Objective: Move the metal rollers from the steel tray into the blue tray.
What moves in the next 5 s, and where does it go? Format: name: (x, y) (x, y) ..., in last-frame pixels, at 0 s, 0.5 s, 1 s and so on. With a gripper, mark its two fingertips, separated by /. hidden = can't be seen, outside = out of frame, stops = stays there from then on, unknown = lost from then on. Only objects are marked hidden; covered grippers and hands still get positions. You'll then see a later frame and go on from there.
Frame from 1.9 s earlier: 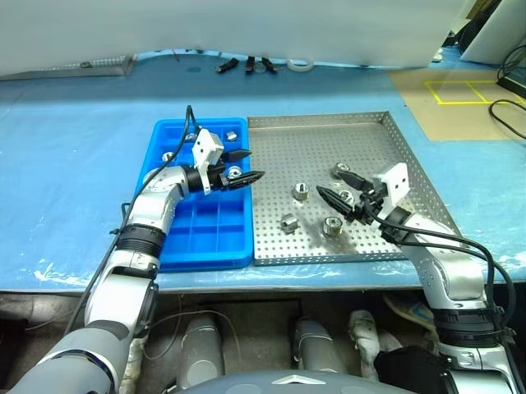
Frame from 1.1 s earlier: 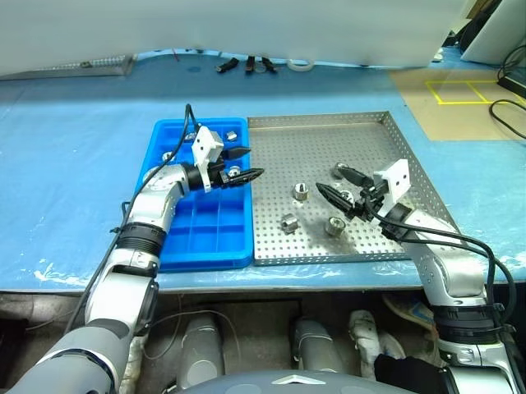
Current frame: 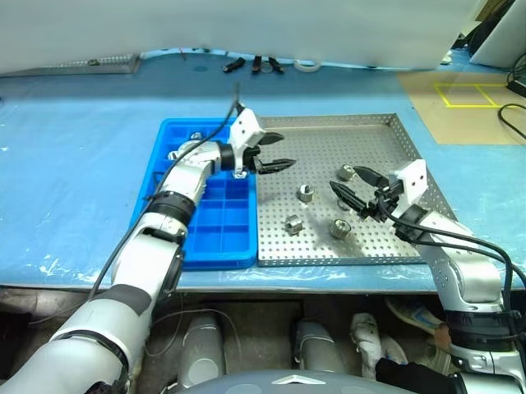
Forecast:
metal roller: (306, 194) (296, 190) (291, 171) (287, 151) (275, 126) (173, 148) (168, 169) (180, 167) hidden hidden (154, 196)
metal roller: (294, 224) (285, 222) (284, 223) (283, 224) (282, 224) (302, 228) (316, 227) (313, 227) (306, 226) (300, 224) (285, 222)
metal roller: (340, 229) (330, 225) (329, 225) (328, 225) (327, 225) (348, 235) (361, 238) (358, 238) (352, 235) (346, 231) (329, 225)
metal roller: (348, 201) (339, 198) (337, 198) (335, 197) (333, 197) (357, 207) hidden hidden hidden (353, 202) (337, 197)
metal roller: (346, 172) (335, 169) (334, 169) (332, 168) (331, 167) hidden hidden hidden hidden (353, 176) (334, 170)
left gripper: (285, 137)/(297, 161) (299, 185)/(301, 199) (296, 166)/(299, 180) (293, 146)/(297, 160) (280, 119)/(286, 135) (177, 140)/(187, 154) (174, 163)/(183, 172) (184, 160)/(194, 170) (226, 156)/(234, 175) (268, 153)/(273, 180) (287, 196)/(278, 224)
right gripper: (353, 167)/(330, 181) (362, 184)/(336, 195) (360, 180)/(334, 192) (358, 176)/(331, 188) (349, 167)/(323, 181) (274, 144)/(259, 168) (256, 149)/(243, 175) (261, 155)/(249, 180) (292, 158)/(275, 180) (322, 160)/(301, 180) (352, 197)/(324, 212)

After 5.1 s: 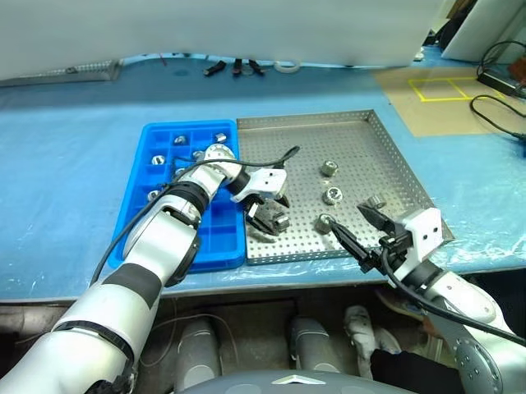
metal roller: (154, 196) (150, 199) (150, 199) (150, 199) (165, 192) (179, 186) (193, 180) (189, 181) (176, 186) (145, 201) (131, 211)
metal roller: (281, 222) (279, 222) (281, 218) (284, 213) (235, 190) (186, 167) (171, 215) (171, 228) (161, 232) (133, 251) (123, 263)
metal roller: (325, 223) (322, 223) (323, 223) (324, 223) (337, 230) (350, 237) (358, 239) (356, 238) (345, 232) (319, 222) (310, 218)
metal roller: (333, 196) (330, 195) (330, 195) (330, 195) (345, 202) (360, 209) hidden hidden (354, 207) (329, 195) hidden
metal roller: (376, 202) (373, 201) (373, 201) (373, 201) hidden hidden hidden hidden hidden (369, 200) (354, 192)
metal roller: (329, 168) (326, 167) (326, 167) (326, 167) hidden hidden hidden hidden hidden (321, 168) (307, 164)
left gripper: (289, 207)/(278, 235) (287, 209)/(276, 237) (288, 210)/(280, 233) (289, 209)/(284, 225) (240, 185)/(240, 200) (192, 161)/(196, 175) (178, 211)/(179, 223) (181, 182)/(192, 205) (256, 161)/(259, 187) (320, 197)/(315, 225) (324, 207)/(325, 236)
right gripper: (358, 206)/(329, 220) (359, 206)/(330, 220) (352, 214)/(325, 230) (345, 213)/(319, 231) (306, 182)/(286, 204) (266, 150)/(252, 178) (250, 156)/(241, 185) (263, 157)/(252, 187) (318, 158)/(297, 181) (377, 183)/(343, 199) (390, 195)/(354, 208)

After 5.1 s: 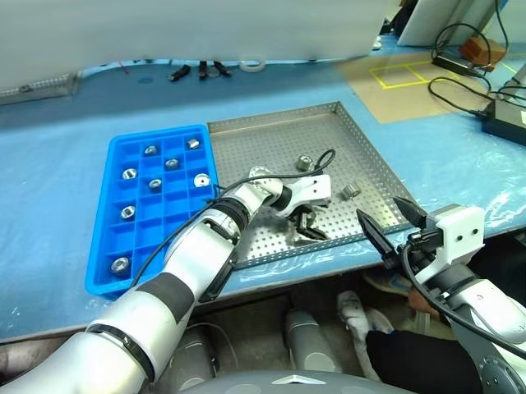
metal roller: (128, 213) (119, 217) (118, 218) (133, 210) (164, 194) hidden hidden (186, 182) hidden hidden hidden
metal roller: (121, 266) (114, 271) (113, 272) (125, 262) (157, 239) (181, 225) (174, 226) (171, 227) hidden hidden hidden
metal roller: (308, 218) (300, 215) (296, 212) (270, 193) (222, 165) (205, 190) (204, 203) (200, 206) hidden hidden (185, 213)
metal roller: hidden hidden hidden (302, 188) hidden hidden hidden (362, 207) (346, 199) (347, 199) (341, 195)
metal roller: (351, 190) (342, 188) (340, 187) (340, 187) hidden hidden hidden (411, 222) hidden hidden (392, 208)
metal roller: (304, 163) (295, 161) (294, 161) (309, 164) (339, 170) hidden hidden (359, 177) (343, 171) stops
left gripper: (325, 209)/(327, 238) (310, 206)/(310, 234) (304, 204)/(305, 227) (278, 186)/(280, 204) (230, 158)/(235, 173) (212, 181)/(219, 195) (225, 176)/(234, 195) (275, 154)/(283, 176) (298, 159)/(303, 182) (296, 159)/(301, 182) (282, 155)/(288, 177)
right gripper: (393, 197)/(357, 209) (388, 197)/(352, 210) (382, 196)/(348, 210) (351, 181)/(323, 201) (293, 156)/(278, 186) (268, 157)/(258, 189) (287, 152)/(273, 180) (348, 137)/(321, 153) (360, 188)/(334, 197) (355, 192)/(331, 198) (347, 188)/(326, 193)

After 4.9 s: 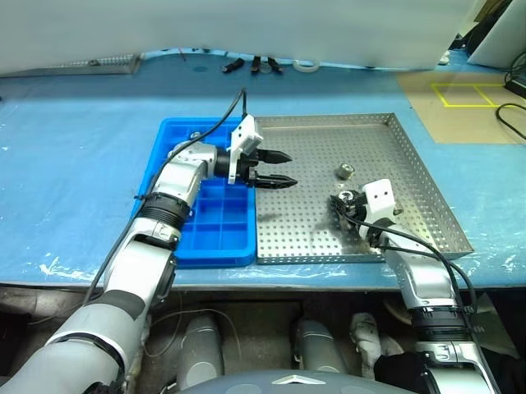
metal roller: hidden (164, 190) hidden hidden (192, 180) hidden hidden hidden hidden hidden hidden
metal roller: hidden (151, 239) (171, 228) (174, 225) (176, 224) hidden hidden hidden hidden hidden (167, 230)
metal roller: (186, 213) (181, 213) (201, 206) (204, 204) (205, 204) (195, 208) (185, 212) (181, 214) (180, 214) (181, 214) (193, 209)
metal roller: (346, 199) (319, 179) (263, 155) (248, 170) (235, 187) (225, 188) (215, 188) (210, 189) (210, 189) (211, 189) (224, 186)
metal roller: (393, 209) (390, 206) (414, 222) (418, 224) (420, 225) hidden hidden hidden hidden (369, 194) (300, 170)
metal roller: (345, 172) hidden hidden hidden (373, 181) (360, 177) (346, 172) (340, 170) (340, 170) (340, 170) hidden
left gripper: (292, 159)/(298, 181) (242, 140)/(250, 162) (197, 155)/(210, 174) (188, 163)/(204, 179) (188, 165)/(205, 181) (226, 158)/(239, 175) (263, 151)/(273, 169) (271, 151)/(280, 170) (267, 152)/(276, 170) (260, 152)/(269, 171) (213, 155)/(225, 173)
right gripper: (353, 192)/(331, 197) (322, 171)/(303, 177) (259, 146)/(250, 160) (244, 154)/(232, 172) (233, 163)/(218, 186) (303, 169)/(281, 186) (373, 175)/(344, 186) (386, 181)/(357, 188) (378, 184)/(354, 188) (366, 185)/(347, 188) (294, 162)/(279, 172)

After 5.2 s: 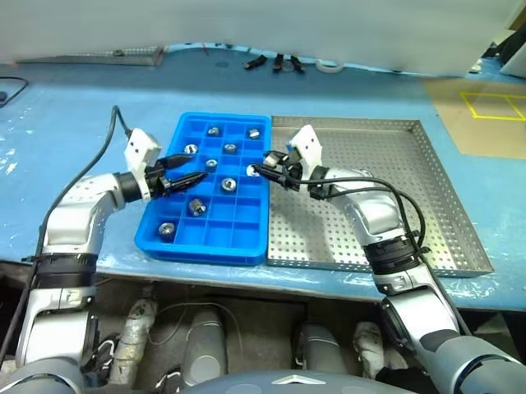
metal roller: hidden (195, 179) (202, 177) (203, 176) (192, 179) (175, 184) (171, 185) (169, 185) (168, 186) (186, 180) (193, 177)
metal roller: (167, 230) (177, 223) (184, 220) (186, 218) (175, 222) (160, 229) (157, 230) (156, 231) (154, 233) (169, 223) (175, 220)
metal roller: (197, 207) (208, 202) (214, 200) (216, 199) (206, 202) (190, 206) (186, 208) (185, 208) (183, 209) (199, 203) (205, 200)
metal roller: (229, 185) (239, 182) (245, 181) hidden (238, 182) (221, 184) (216, 185) (215, 185) (214, 185) (231, 182) (237, 181)
metal roller: (272, 161) (243, 188) (233, 218) (235, 230) (227, 232) (212, 234) (208, 231) (208, 231) (206, 231) (220, 227) (225, 226)
metal roller: hidden (376, 182) (384, 187) (384, 186) (383, 185) hidden (337, 173) (329, 162) (319, 147) (268, 170) (258, 195)
left gripper: (194, 156)/(208, 173) (173, 174)/(189, 190) (170, 193)/(187, 212) (179, 178)/(197, 196) (215, 146)/(229, 165) (248, 137)/(259, 157) (252, 144)/(262, 163) (239, 143)/(249, 163) (223, 141)/(233, 161) (189, 175)/(203, 194) (181, 181)/(197, 200)
right gripper: (265, 154)/(251, 166) (234, 181)/(226, 197) (220, 208)/(215, 229) (236, 188)/(223, 216) (290, 152)/(267, 169) (336, 145)/(314, 153) (344, 163)/(327, 171) (332, 153)/(315, 161) (317, 141)/(300, 149) (261, 163)/(251, 177) (249, 181)/(241, 199)

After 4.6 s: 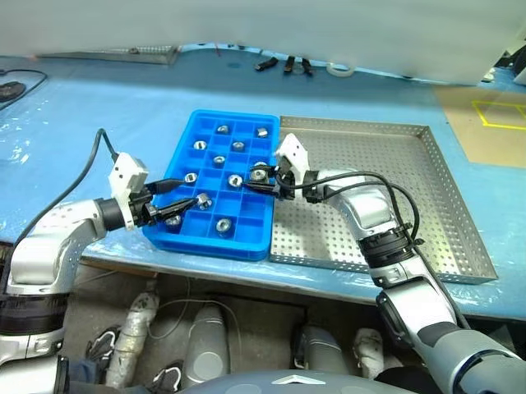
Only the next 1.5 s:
metal roller: (191, 178) (193, 176) (186, 180) (179, 184)
metal roller: (235, 181) (238, 181) (231, 181) (224, 182)
metal roller: (259, 176) (257, 199) (251, 202) (245, 205)
left gripper: (184, 181)/(198, 200) (181, 181)/(196, 199) (218, 164)/(231, 182) (255, 146)/(265, 164)
right gripper: (251, 168)/(242, 184) (248, 185)/(241, 203) (305, 174)/(286, 190) (361, 163)/(332, 176)

